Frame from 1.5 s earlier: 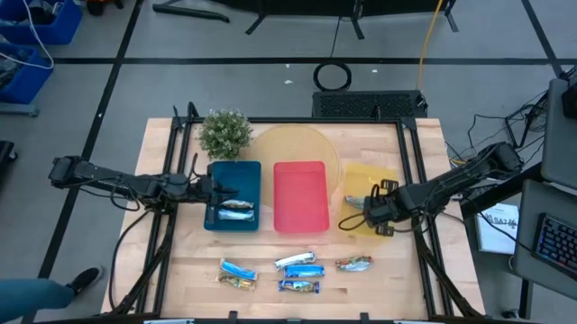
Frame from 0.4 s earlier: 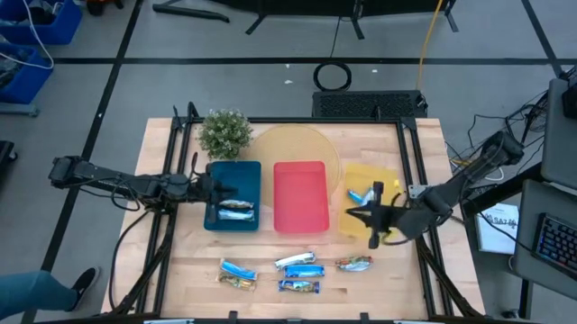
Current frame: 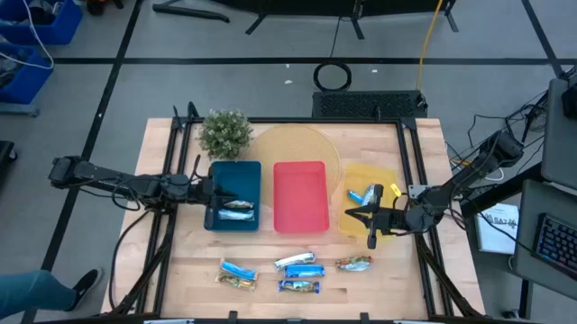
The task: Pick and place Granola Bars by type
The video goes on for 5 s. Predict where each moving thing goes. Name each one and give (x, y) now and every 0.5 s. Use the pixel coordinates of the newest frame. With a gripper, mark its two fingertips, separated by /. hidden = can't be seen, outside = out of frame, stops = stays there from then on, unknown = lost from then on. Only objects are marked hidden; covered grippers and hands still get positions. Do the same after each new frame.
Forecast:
light blue granola bar: (238, 269) (238, 269) (238, 269) (238, 269) (238, 269) (238, 269) (231, 255) (230, 211) (233, 191) (235, 195) (234, 196)
robot's left gripper: (239, 197)/(239, 200) (240, 198)/(239, 201) (240, 226)/(239, 229) (237, 258)/(234, 268) (240, 264)/(235, 278) (239, 263)/(235, 274) (232, 267)/(231, 269) (227, 198)/(227, 200) (232, 191)/(232, 192) (232, 197)/(232, 199) (236, 190)/(234, 197)
robot's right gripper: (345, 211)/(345, 211) (360, 198)/(360, 198) (355, 192)/(355, 192) stops

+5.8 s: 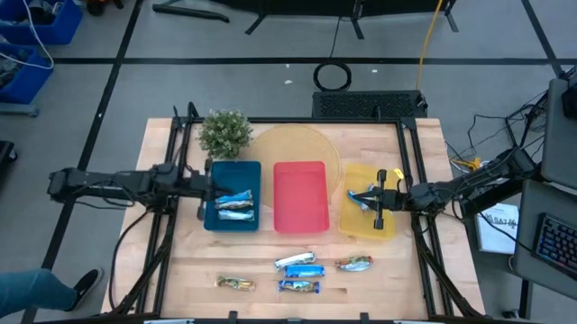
brown and blue granola bar: (354, 263) (354, 263) (354, 263) hidden hidden hidden hidden (355, 225) (366, 197) hidden hidden
robot's right gripper: (352, 196)/(352, 196) (347, 194)/(347, 194) (345, 224)/(345, 224) (349, 265)/(344, 252) (349, 272)/(347, 258) (350, 266)/(348, 255) (344, 259)/(344, 257) (340, 220)/(340, 218) (356, 192)/(356, 192) (364, 192)/(364, 192) (362, 187)/(362, 187)

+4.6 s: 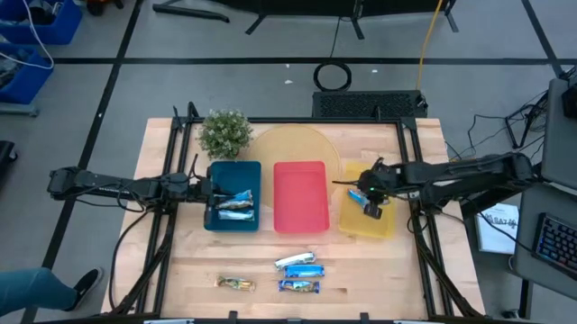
robot's left gripper: (237, 196)/(236, 198) (237, 196)/(236, 199) (236, 196)/(236, 199) (236, 196)/(236, 199) (236, 197)/(236, 199) (236, 197)/(236, 199) (236, 197)/(236, 199) (235, 214)/(234, 217) (239, 245)/(236, 256) (232, 268)/(225, 289) (234, 274)/(229, 291)
robot's right gripper: (364, 194)/(364, 194) (363, 185)/(363, 185) (360, 180)/(360, 180) (361, 182)/(361, 182) (360, 186)/(361, 182) (361, 180)/(363, 174) (351, 192)/(351, 192) (350, 198)/(350, 198) stops

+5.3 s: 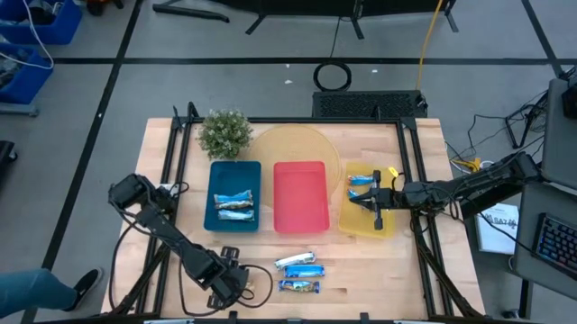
gold granola bar: (235, 283) (233, 274) (237, 226) (231, 186) (231, 188) stops
robot's left gripper: (235, 274)/(231, 287) (230, 273)/(230, 275) (238, 228)/(238, 229) (228, 188)/(228, 189) (232, 187)/(232, 188) (232, 190)/(232, 195) (238, 186)/(238, 200) (237, 211)/(237, 212) stops
robot's right gripper: (350, 199)/(350, 199) (350, 199)/(350, 199) (350, 198)/(350, 198) (350, 198)/(350, 198) (350, 199)/(350, 199) (350, 199)/(350, 199) (350, 199)/(350, 199) (350, 197)/(350, 197) (332, 202)/(332, 202) (308, 249)/(306, 243) (300, 257)/(296, 248)

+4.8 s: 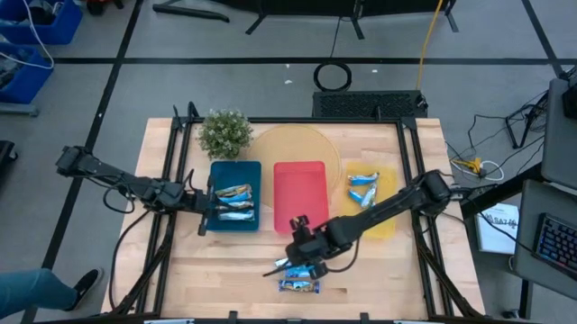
white and blue granola bar: (295, 260) (295, 260) (295, 260) (292, 254) (294, 225) (299, 197) (303, 196) (304, 200) stops
robot's left gripper: (236, 209)/(236, 212) (236, 210)/(236, 213) (236, 210)/(236, 213) (236, 210)/(236, 213) (236, 210)/(236, 213) (236, 210)/(236, 213) (236, 210)/(236, 213) (236, 210)/(236, 213) (236, 210)/(236, 212) (240, 213)/(239, 216) (282, 258)/(281, 261)
robot's right gripper: (299, 256)/(295, 245) (299, 261)/(295, 253) (300, 258)/(297, 250) (299, 256)/(298, 254) (299, 219)/(299, 218) (304, 199)/(304, 198) (308, 199)/(308, 196) (308, 198)/(308, 189) (333, 192)/(333, 192) (347, 195)/(347, 195) (347, 194)/(347, 194)

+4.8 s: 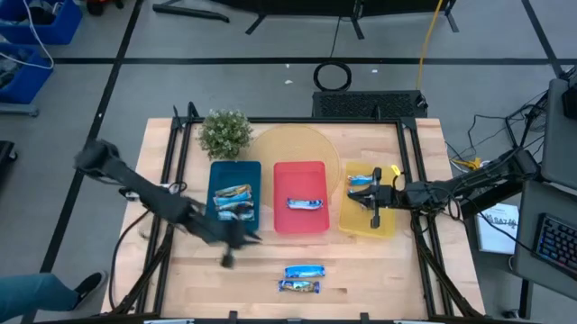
bright blue granola bar: (305, 271) (305, 271) (305, 271) (302, 269) (300, 267) hidden hidden (296, 265) (300, 220) (299, 195) (299, 193)
robot's left gripper: (261, 240)/(261, 243) (301, 266)/(298, 274) (304, 256)/(299, 273) (293, 256)/(291, 264) (290, 256)/(286, 265) (289, 254)/(282, 273) (289, 254)/(284, 270) (288, 255)/(288, 256) (296, 220)/(296, 221) (297, 192)/(297, 192) (296, 191)/(295, 196)

